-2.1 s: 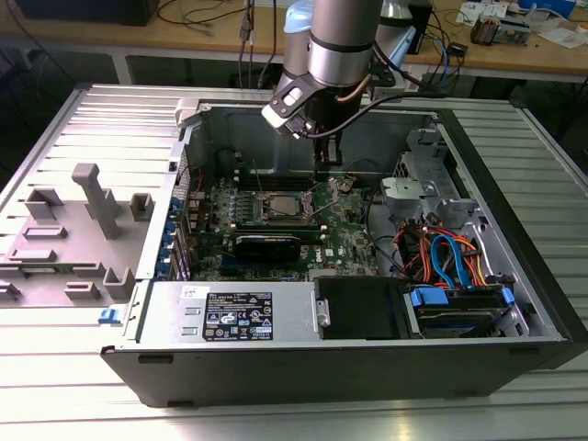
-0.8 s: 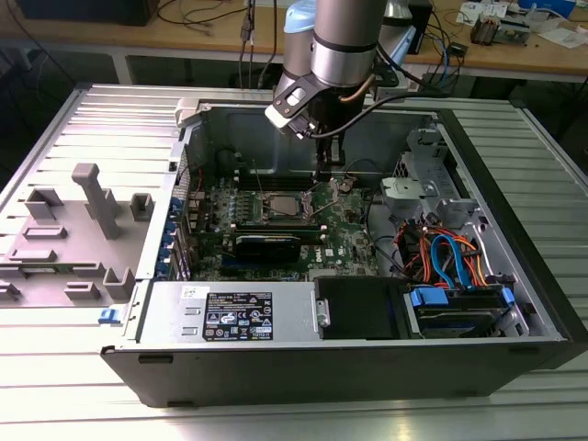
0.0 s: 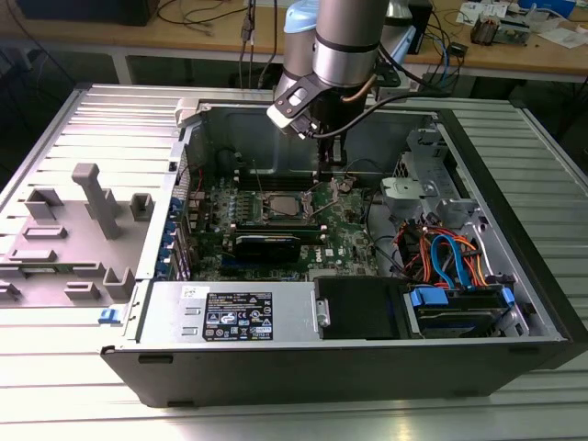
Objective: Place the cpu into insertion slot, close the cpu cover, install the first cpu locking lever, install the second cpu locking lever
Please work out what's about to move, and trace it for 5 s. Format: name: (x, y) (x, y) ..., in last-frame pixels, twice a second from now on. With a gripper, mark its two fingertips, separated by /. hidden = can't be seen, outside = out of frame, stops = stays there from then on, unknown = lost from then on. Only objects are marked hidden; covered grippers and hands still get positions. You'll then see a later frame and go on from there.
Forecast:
gripper: (322, 179)/(322, 179) (323, 179)/(322, 179) (323, 179)/(323, 179) (325, 179)/(325, 179) (327, 179)/(327, 179) (330, 179)/(330, 179) (331, 179)/(331, 179) (333, 179)/(332, 179) (336, 180)/(336, 179) (345, 181)/(345, 181) (349, 184)/(349, 184)

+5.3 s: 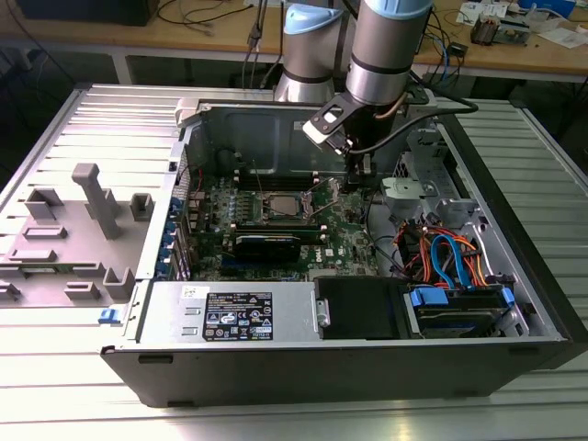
gripper: (348, 189)/(348, 188) (344, 189)/(344, 189) (340, 189)/(340, 189) (340, 189)/(340, 189) (340, 189)/(340, 189) (337, 189)/(337, 189) (336, 189)/(336, 189) (335, 189)/(335, 189) stops

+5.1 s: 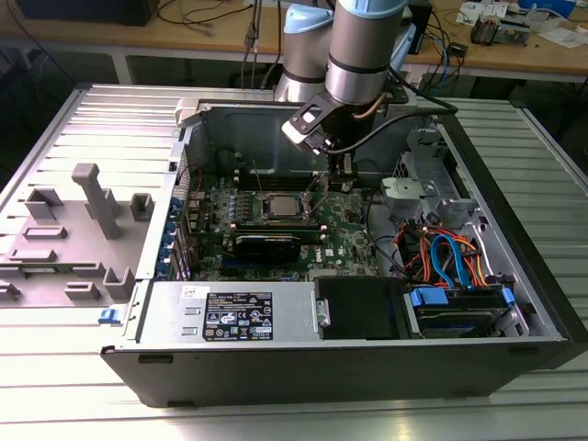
gripper: (331, 189)/(331, 189) (331, 189)/(331, 189) (329, 189)/(329, 189) (327, 189)/(327, 189) (325, 189)/(325, 189) (323, 189)/(323, 189) (322, 189)/(322, 189) stops

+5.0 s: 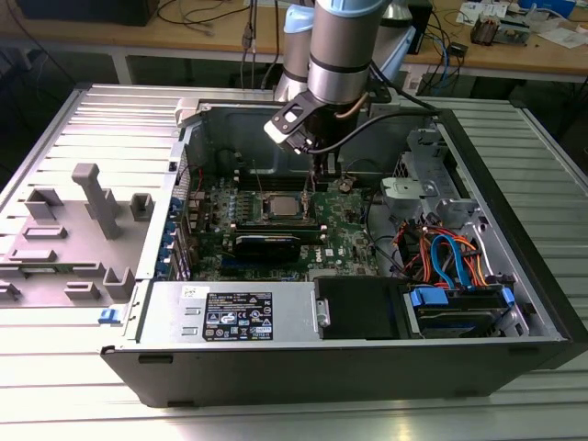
metal CPU socket cover: (309, 191) (308, 191) (307, 191) (305, 191) (302, 192) (293, 198) (285, 205) stops
gripper: (318, 189)/(318, 189) (316, 189)/(316, 189) (315, 189)/(315, 189) (315, 189)/(315, 189) (314, 189)/(313, 189) (313, 189)/(313, 189) (306, 189)/(306, 189) (295, 189)/(295, 188) (285, 189)/(285, 189) stops

